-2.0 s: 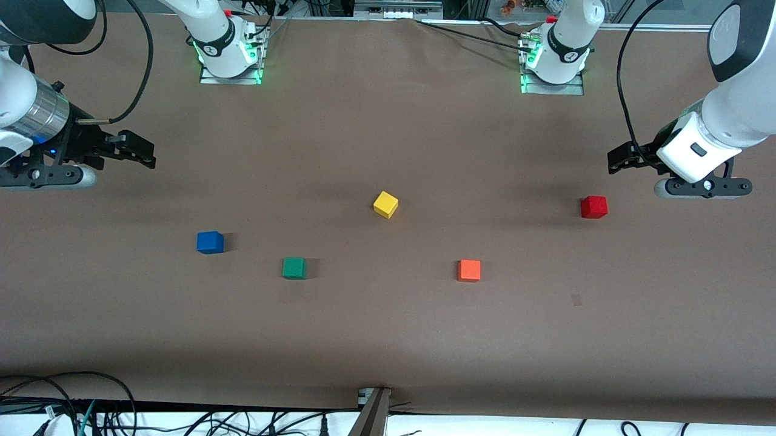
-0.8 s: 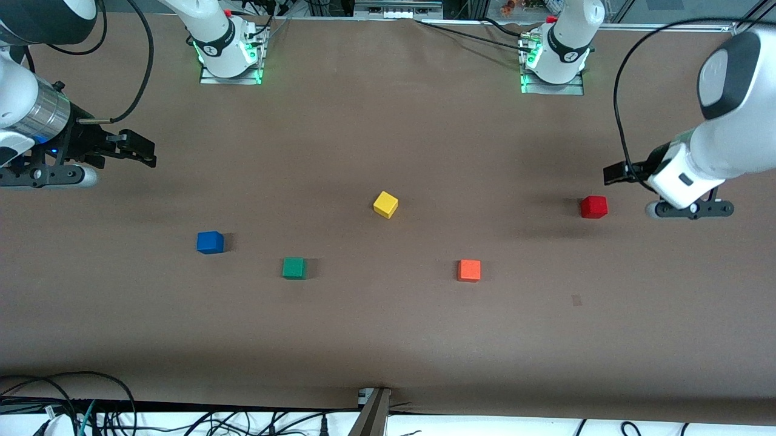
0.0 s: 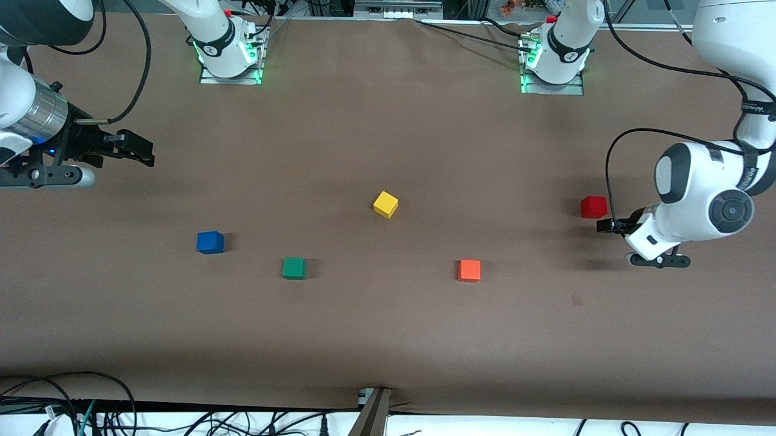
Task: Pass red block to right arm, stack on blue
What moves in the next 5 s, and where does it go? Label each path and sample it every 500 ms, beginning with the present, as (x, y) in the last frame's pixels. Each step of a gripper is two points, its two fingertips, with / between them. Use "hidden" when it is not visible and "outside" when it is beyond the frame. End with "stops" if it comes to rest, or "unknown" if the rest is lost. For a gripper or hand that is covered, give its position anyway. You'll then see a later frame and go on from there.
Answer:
red block: (594, 207) (594, 207) (594, 207) (592, 208) (584, 210) (577, 211) (544, 216) (500, 223) (450, 224) (404, 216) (371, 203)
robot's left gripper: (600, 229)/(635, 230) (600, 226)/(633, 230) (584, 214)/(614, 217) (576, 207)/(604, 210) (580, 203)/(597, 205) (580, 202)/(598, 207) (528, 206)/(546, 216) (495, 212)/(505, 230) (441, 209)/(447, 229) (397, 203)/(400, 226) (363, 194)/(364, 220)
robot's right gripper: (103, 164)/(150, 163) (100, 164)/(147, 163) (100, 164)/(146, 163) (100, 164)/(146, 163) (100, 164)/(147, 163) (108, 166)/(154, 166) (125, 174)/(169, 171) (196, 161)/(224, 154) (251, 175)/(258, 173) (274, 189)/(268, 189) (294, 183)/(283, 187)

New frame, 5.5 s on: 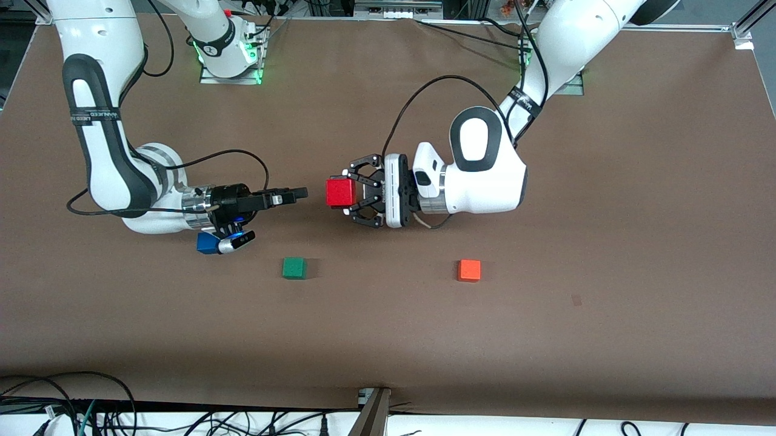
red block: (341, 191) (334, 188) (328, 187) (329, 191) (327, 194) (326, 196) (324, 199) (305, 204) (269, 211) (234, 220) (218, 227)
robot's left gripper: (332, 180)/(333, 205) (322, 174)/(324, 199) (320, 176)/(322, 201) (320, 180)/(323, 206) (318, 183)/(321, 209) (318, 184)/(321, 209) (326, 181)/(331, 225) (344, 163)/(346, 214) (397, 169)/(401, 217) (457, 185)/(466, 225) (505, 184)/(522, 218)
robot's right gripper: (308, 192)/(298, 196) (315, 196)/(305, 201) (323, 197)/(314, 202) (322, 194)/(313, 200) (325, 195)/(318, 201) (330, 196)/(324, 200) (328, 198)/(323, 201) (307, 206)/(305, 208) (260, 215)/(269, 214) (212, 228)/(229, 226) (194, 241)/(213, 239)

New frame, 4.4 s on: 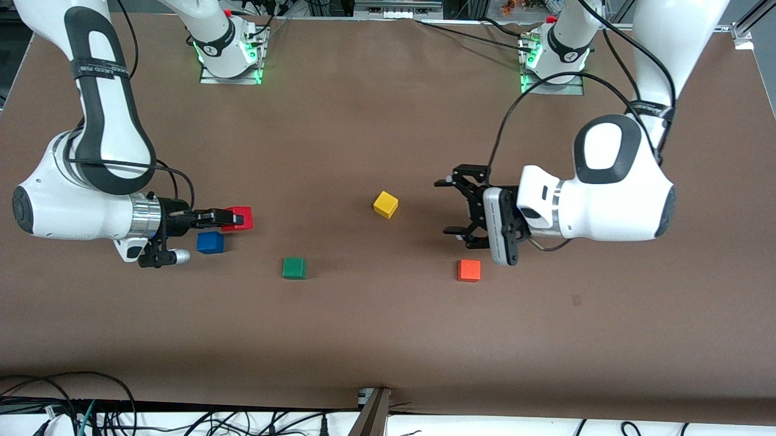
red block: (239, 218) (223, 225) (207, 232) (203, 235) stops
robot's left gripper: (437, 184)/(445, 227) (498, 186)/(511, 222) (530, 174)/(556, 204) (603, 158)/(647, 180) (651, 148)/(699, 154) (648, 151)/(695, 154) (640, 149)/(687, 153) stops
robot's right gripper: (226, 223)/(241, 221) (194, 240)/(213, 237) (195, 237)/(214, 234) (187, 239)/(207, 237) (188, 240)/(207, 238) (188, 241)/(208, 239) (190, 241)/(209, 239) (190, 241)/(210, 239) (190, 241)/(210, 239) (178, 243)/(212, 240) (149, 240)/(186, 240)

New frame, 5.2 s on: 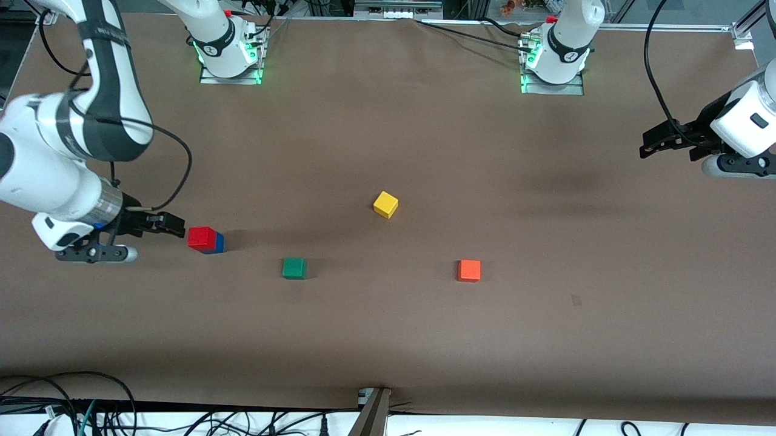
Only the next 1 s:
robot's right gripper: (142, 233)/(180, 233) (103, 195)/(145, 196) (69, 143)/(116, 143)

